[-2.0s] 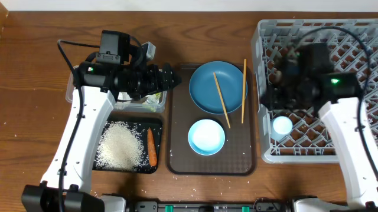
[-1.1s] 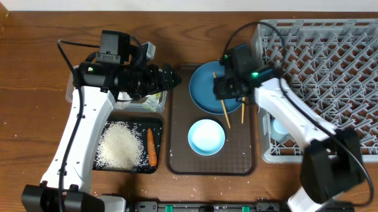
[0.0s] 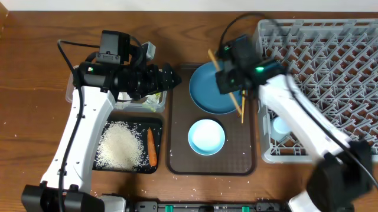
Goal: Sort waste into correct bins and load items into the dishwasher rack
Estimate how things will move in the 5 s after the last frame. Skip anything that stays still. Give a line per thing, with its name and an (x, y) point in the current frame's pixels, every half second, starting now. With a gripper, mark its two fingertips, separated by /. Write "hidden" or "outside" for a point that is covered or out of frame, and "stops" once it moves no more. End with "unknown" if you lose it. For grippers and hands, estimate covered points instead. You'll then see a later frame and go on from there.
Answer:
wooden chopstick: (226, 82) (296, 72) (298, 78) (300, 84) (302, 91) stops
robot's right gripper: (224, 80)/(224, 80) (294, 69)/(294, 69) (312, 72)/(312, 72) (303, 72)/(318, 70) (300, 73)/(313, 72) (264, 67)/(276, 68) (232, 79)/(245, 80) (234, 87)/(246, 87) (237, 86)/(248, 87) (234, 87)/(246, 88) (233, 89)/(245, 91)

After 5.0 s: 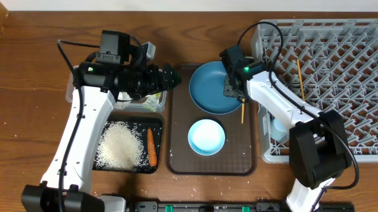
wooden chopstick: (244, 91) (242, 91) (241, 91) (240, 91) (240, 91) (240, 90) (249, 80) (271, 70) (285, 83) (294, 91) (294, 91)
robot's right gripper: (233, 89)/(245, 91) (229, 90)/(243, 92) (228, 91)/(241, 93) (230, 93)/(241, 94) (234, 93)/(242, 94) (238, 94)/(239, 94) (235, 85)/(235, 85) (296, 74)/(296, 74) (307, 81)/(308, 81) (297, 84)/(311, 84) (260, 95)/(272, 96)

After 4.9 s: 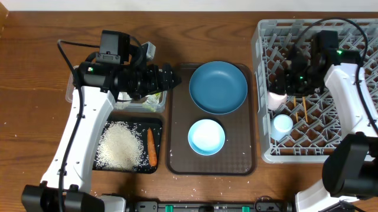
small light blue bowl: (206, 137) (206, 137) (206, 137) (206, 137) (206, 137) (204, 139) (206, 137) (215, 98) (280, 41) (280, 38) (286, 40)
robot's left gripper: (157, 88)/(180, 80) (157, 88)/(180, 80) (157, 88)/(180, 80) (131, 84)/(155, 74) (110, 85)/(134, 71) stops
robot's right gripper: (267, 91)/(278, 92) (220, 109)/(243, 107) (186, 138)/(210, 127) (174, 156)/(196, 140) (181, 150)/(190, 143) (190, 150)/(190, 150) (193, 148)/(193, 148) (203, 101)/(203, 101) (273, 45)/(273, 45) (278, 40)/(278, 40) (286, 46)/(286, 46)

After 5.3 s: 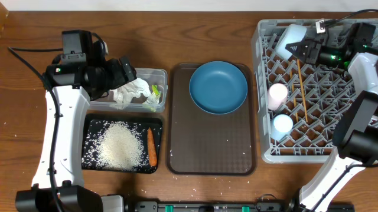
small light blue bowl: (291, 41) (297, 49) (298, 52) stops
robot's right gripper: (287, 48)/(287, 48) (299, 68)/(303, 71) (317, 54)/(323, 56) (304, 35)/(310, 35) (303, 56)/(309, 56) (294, 54)/(299, 55) (227, 77)/(234, 74) (195, 103)/(204, 96) (200, 106)/(207, 100) (201, 112)/(209, 105) (206, 117)/(210, 113)

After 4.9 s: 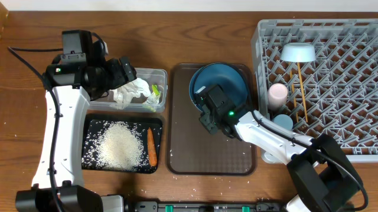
dark blue plate: (219, 89) (223, 93) (227, 98) (229, 100) (224, 100) (260, 86) (305, 77) (320, 79) (331, 87) (332, 99) (330, 108)
robot's right gripper: (206, 117)/(211, 112) (207, 116)/(207, 116) (206, 120)/(209, 118) (201, 121)/(210, 113) (203, 119)/(203, 119) (242, 90)/(242, 90) (315, 72)/(315, 72) (330, 70)/(330, 70) (355, 80)/(355, 81) (377, 104)/(377, 106) (360, 80)/(363, 85)

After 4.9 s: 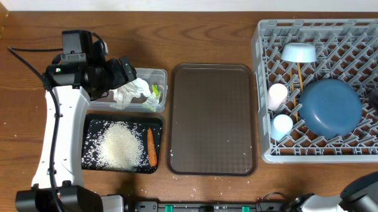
robot's right gripper: (372, 94)/(373, 97) (278, 66)/(304, 72) (243, 77)/(270, 75) (242, 78)/(270, 75) (242, 78)/(270, 75) (242, 78)/(270, 75) (242, 78)/(270, 75) (242, 78)/(270, 75) (242, 78)/(270, 75) (242, 78)/(270, 75) (243, 75)/(271, 72)

